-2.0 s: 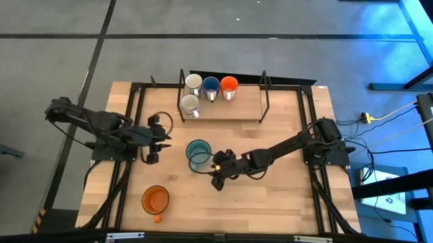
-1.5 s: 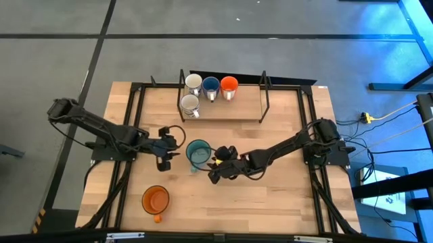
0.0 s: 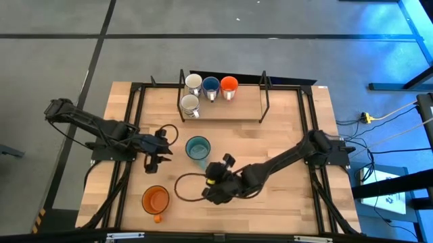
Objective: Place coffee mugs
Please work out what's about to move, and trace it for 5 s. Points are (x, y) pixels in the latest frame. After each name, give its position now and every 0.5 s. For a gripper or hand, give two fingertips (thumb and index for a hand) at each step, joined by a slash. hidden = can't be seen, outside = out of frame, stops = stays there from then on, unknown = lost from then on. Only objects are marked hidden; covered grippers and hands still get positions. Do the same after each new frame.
teal mug: (198, 151) (198, 151) (198, 151) (198, 151) (201, 148) (205, 141) (209, 128) (209, 119) (210, 109) stops
robot's right gripper: (203, 173)/(207, 167) (197, 177)/(204, 170) (199, 166)/(209, 160) (199, 163)/(207, 159) (202, 161)/(205, 160) (209, 154)/(211, 153) (213, 136)/(215, 135) (212, 121)/(215, 121) stops

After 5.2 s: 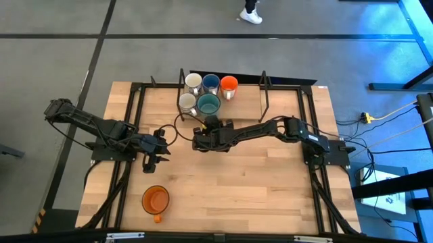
large orange mug: (156, 202) (156, 202) (156, 202) (156, 202) (156, 202) (156, 202) (159, 199) (185, 192) (212, 180) (215, 178) (218, 176)
robot's left gripper: (170, 155)/(169, 160) (170, 155)/(169, 160) (170, 155)/(169, 161) (168, 173)/(166, 177) (159, 181)/(158, 186) (158, 183)/(157, 189) (160, 188)/(160, 189) (190, 178)/(190, 179) (216, 167)/(216, 168) (218, 163)/(218, 166) (216, 164)/(216, 169)
robot's right gripper: (209, 119)/(213, 118) (205, 121)/(215, 119) (204, 138)/(214, 133) (206, 185)/(215, 177) (214, 208)/(221, 198) (217, 213)/(224, 203) (219, 216)/(226, 205) (230, 229)/(237, 218) (232, 235)/(239, 225) stops

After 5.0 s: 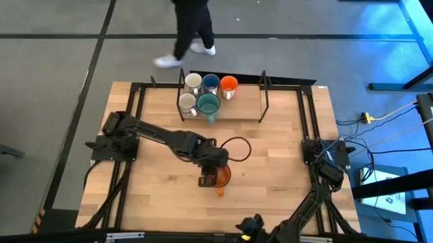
large orange mug: (219, 176) (218, 176) (218, 176) (218, 176) (216, 173) (215, 168) (218, 160) (221, 152) (224, 144) (232, 128) (235, 114)
person's hand: outside outside outside outside outside outside outside outside (125, 7)/(121, 12) (176, 8)/(172, 13) (237, 14)/(233, 20)
robot's left gripper: (216, 165)/(216, 170) (187, 175)/(184, 181) (159, 163)/(158, 168) (156, 163)/(154, 168) (157, 162)/(155, 167) (158, 161)/(156, 166) (157, 162)/(156, 167) (157, 162)/(155, 167) (157, 162)/(155, 167) (158, 159)/(157, 164) (159, 159)/(157, 164)
robot's right gripper: (229, 236)/(236, 226) (213, 224)/(220, 215) (216, 196)/(226, 190) (216, 197)/(226, 191) (213, 187)/(222, 183) (217, 181)/(222, 180) (221, 179)/(223, 178) (223, 172)/(226, 171) (227, 159)/(230, 158) (242, 141)/(244, 140) (235, 123)/(238, 123)

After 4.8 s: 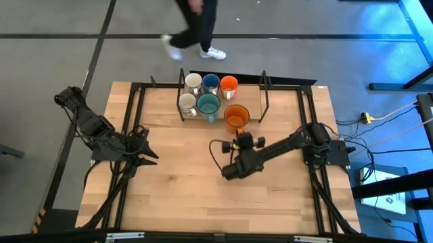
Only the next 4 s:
large orange mug: (237, 119) (233, 107) stops
person's hand: (202, 8)/(200, 14) (277, 20)/(272, 27) (365, 1)/(362, 4) outside outside outside outside (399, 45)/(403, 47) (395, 64)/(400, 67)
robot's left gripper: (159, 159)/(157, 164) (159, 158)/(158, 163) (159, 158)/(158, 163) (159, 158)/(158, 163) (159, 158)/(158, 163) (159, 157)/(158, 163) (165, 149)/(164, 155) (176, 146)/(175, 151) (180, 138)/(180, 139)
robot's right gripper: (238, 131)/(240, 131) (234, 118)/(237, 118) (231, 120)/(234, 120) (231, 118)/(234, 117) (228, 120)/(237, 119) (225, 127)/(234, 124) (246, 120)/(253, 116) (252, 133)/(252, 133) (271, 132)/(271, 132)

